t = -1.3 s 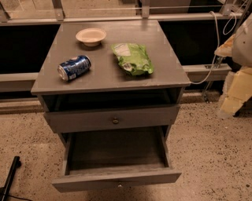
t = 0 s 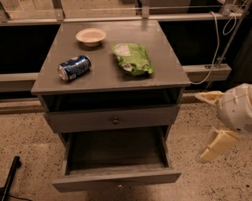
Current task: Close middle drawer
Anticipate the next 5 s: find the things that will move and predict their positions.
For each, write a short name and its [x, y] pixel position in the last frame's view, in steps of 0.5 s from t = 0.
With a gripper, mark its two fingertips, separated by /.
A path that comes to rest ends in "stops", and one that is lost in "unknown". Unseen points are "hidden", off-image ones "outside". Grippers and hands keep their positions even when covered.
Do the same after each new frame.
gray wooden drawer with knob: [117, 158] [117, 158] [117, 158] [117, 158] [117, 158] [117, 158] [117, 158] [117, 158] [117, 158] [117, 154] [117, 148]
robot gripper: [195, 95]/[198, 160] [176, 99]/[180, 162] [149, 103]/[147, 161] [139, 98]/[139, 149] [137, 104]/[139, 153] [136, 135]/[137, 167] [134, 167]/[135, 182] [132, 191]/[132, 193] [131, 192]/[131, 195] [132, 185]/[132, 187] [132, 176]/[132, 178]

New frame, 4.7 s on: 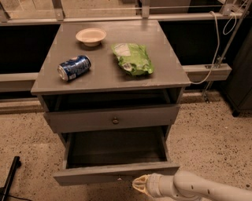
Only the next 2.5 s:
gray wooden drawer with knob: [117, 152] [117, 147] [116, 141] [116, 135] [115, 128] [115, 128]
robot gripper: [133, 182]/[133, 185] [131, 172]/[131, 175] [130, 162]/[130, 165] [128, 153]/[128, 156] [123, 146]/[123, 149] [124, 151]/[124, 153]

